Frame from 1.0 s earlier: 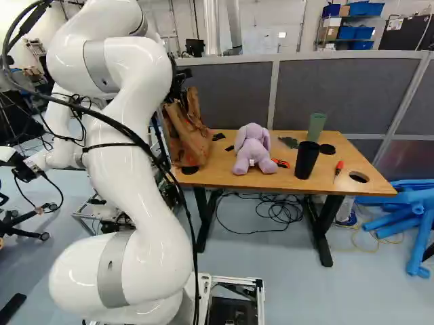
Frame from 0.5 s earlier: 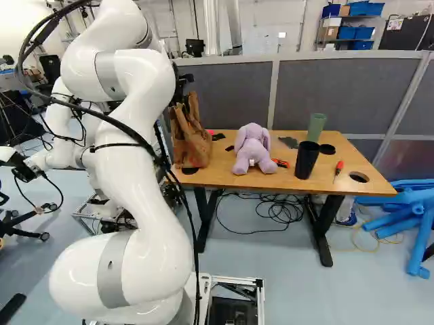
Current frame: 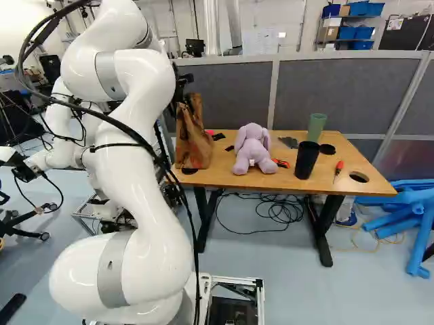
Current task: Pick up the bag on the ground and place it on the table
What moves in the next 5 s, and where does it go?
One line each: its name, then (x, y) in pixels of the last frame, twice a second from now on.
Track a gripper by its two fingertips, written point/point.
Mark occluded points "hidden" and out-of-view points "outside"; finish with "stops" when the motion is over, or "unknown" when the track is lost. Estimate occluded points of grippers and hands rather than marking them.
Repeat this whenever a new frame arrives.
brown paper bag: (193, 135) (194, 135) (194, 135) (194, 135) (194, 135) (194, 135) (194, 135) (197, 131) (199, 127) (202, 123) (204, 121)
black gripper with orange fingertips: (183, 116)/(193, 112) (178, 117)/(196, 110) (172, 117)/(199, 108) (171, 110)/(197, 102) (169, 102)/(196, 96) (168, 96)/(195, 91) stops

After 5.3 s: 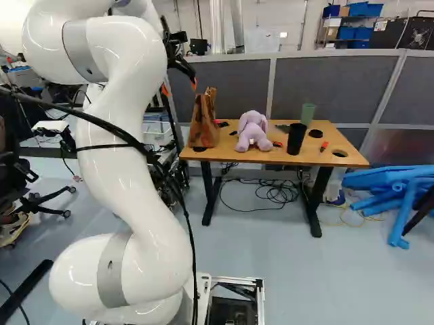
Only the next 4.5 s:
black gripper with orange fingertips: (168, 96)/(195, 91) (168, 97)/(196, 92) (170, 100)/(198, 97) (172, 105)/(200, 102) (175, 112)/(205, 110) (180, 121)/(211, 118) (186, 139)/(217, 129) (188, 158)/(218, 140) (189, 174)/(219, 149) (189, 183)/(220, 155)

